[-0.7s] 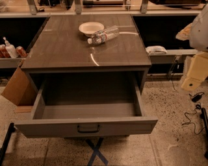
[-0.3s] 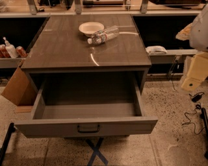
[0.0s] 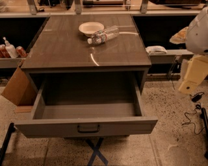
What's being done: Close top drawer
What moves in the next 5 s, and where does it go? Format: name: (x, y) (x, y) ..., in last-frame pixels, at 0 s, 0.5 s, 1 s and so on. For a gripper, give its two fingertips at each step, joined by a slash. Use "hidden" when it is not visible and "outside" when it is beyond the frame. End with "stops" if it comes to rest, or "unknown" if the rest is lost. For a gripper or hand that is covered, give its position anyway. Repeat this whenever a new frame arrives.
robot gripper with yellow fingers: (170, 41)/(179, 95) (154, 66)/(164, 112) (146, 84)/(155, 117) (144, 98)/(149, 116) (141, 112)/(143, 115) (139, 122)/(140, 126) (136, 128)/(137, 131) (133, 131)/(135, 134) (132, 131)/(133, 134) (130, 131)/(132, 134) (129, 133)/(131, 136)

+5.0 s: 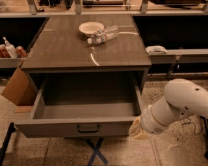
grey top drawer: (88, 106) (88, 106) (88, 106) (88, 105) (89, 102) (89, 98) (89, 95) (89, 91) (89, 88) (90, 83) (90, 79)
robot gripper with yellow fingers: (129, 133)/(131, 136) (128, 133)/(130, 136) (126, 132)/(128, 135) (126, 130)/(128, 134) (127, 128)/(128, 132) (126, 124)/(128, 127) (125, 119)/(127, 122) (125, 114)/(127, 117) (126, 111)/(128, 114) (127, 108)/(128, 111) (126, 103)/(128, 106)

